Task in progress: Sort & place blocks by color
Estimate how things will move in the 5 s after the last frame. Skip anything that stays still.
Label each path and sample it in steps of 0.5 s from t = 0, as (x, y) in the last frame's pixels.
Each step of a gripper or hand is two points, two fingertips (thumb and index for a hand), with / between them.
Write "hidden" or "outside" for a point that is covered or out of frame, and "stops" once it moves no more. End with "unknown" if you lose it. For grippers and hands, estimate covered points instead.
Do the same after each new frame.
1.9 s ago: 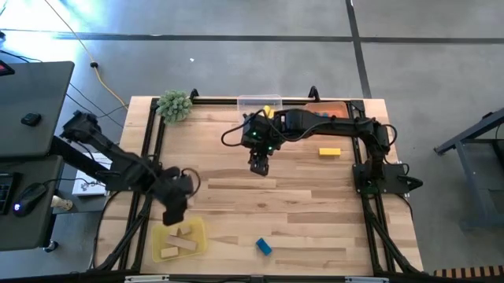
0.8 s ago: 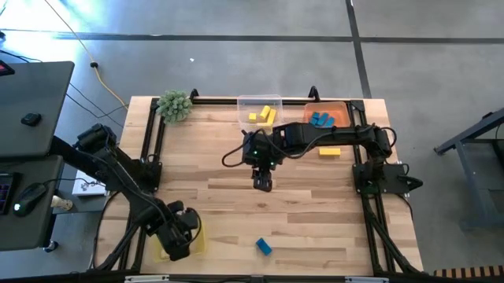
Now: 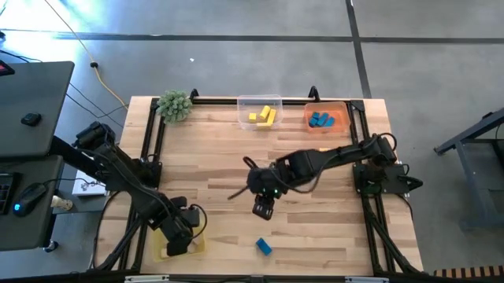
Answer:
robot's left gripper: (187, 226)/(187, 238) (192, 222)/(190, 234) (193, 221)/(192, 233) (193, 221)/(192, 233) (194, 222)/(193, 234) (194, 222)/(193, 234) (194, 222)/(193, 234) (199, 221)/(197, 234) (214, 186)/(215, 198) (219, 163)/(222, 174) (219, 150)/(224, 160)
robot's right gripper: (257, 202)/(261, 193) (258, 215)/(265, 206) (261, 240)/(269, 231) (264, 251)/(273, 243) (262, 254)/(271, 246) (266, 254)/(271, 250) (263, 250)/(267, 246) (260, 221)/(264, 216) (265, 176)/(268, 171) (280, 154)/(282, 149) (304, 138)/(306, 134)

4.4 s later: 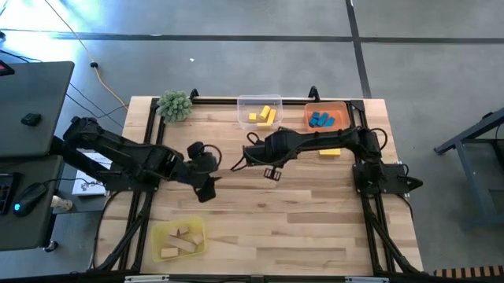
blue block: hidden hidden hidden (324, 107) (324, 114) (324, 116) hidden hidden hidden (325, 118) hidden
robot's left gripper: (218, 166)/(221, 178) (219, 152)/(223, 162) (223, 141)/(229, 150) (228, 130)/(233, 139) (231, 107)/(237, 117) (230, 98)/(235, 108) stops
robot's right gripper: (276, 156)/(278, 151) (299, 142)/(302, 137) (316, 121)/(320, 118) (323, 114)/(328, 113) (322, 123)/(327, 122) (319, 119)/(327, 117) (316, 125)/(324, 122) (325, 148)/(329, 141) (331, 155)/(332, 147) (331, 158)/(332, 151) (327, 156)/(328, 152)

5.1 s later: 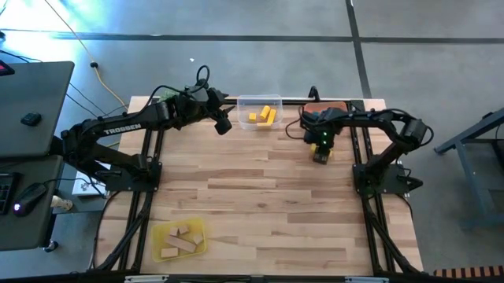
long yellow block: (321, 149) (288, 124) (274, 98) (268, 90) (269, 96) (271, 103) (272, 111) stops
robot's left gripper: (229, 96)/(234, 106) (229, 96)/(234, 106) (228, 96)/(234, 106) (228, 96)/(234, 106) (228, 96)/(234, 106) (229, 97)/(235, 107) (230, 98)/(235, 108) (237, 113)/(240, 122) (236, 139)/(238, 150) (216, 144)/(218, 155) (201, 152)/(202, 161)
robot's right gripper: (323, 155)/(324, 151) (290, 134)/(292, 131) (270, 105)/(272, 103) (267, 88)/(270, 86) (262, 109)/(265, 108) (264, 116)/(269, 113) (261, 112)/(268, 108) (250, 110)/(256, 103) (253, 115)/(256, 106) (262, 124)/(263, 115) (260, 123)/(264, 114)

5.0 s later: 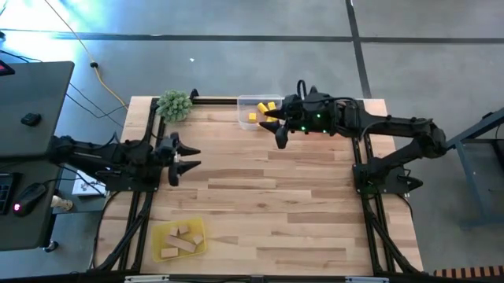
human hand: outside outside outside outside outside outside outside outside outside (0, 222)/(10, 218) (6, 212)/(20, 203)
robot's left gripper: (201, 152)/(202, 161) (200, 161)/(199, 171) stops
robot's right gripper: (260, 123)/(264, 114) (260, 126)/(265, 117) (284, 123)/(289, 114) (314, 137)/(316, 128) (320, 150)/(320, 142) (319, 160)/(317, 152) stops

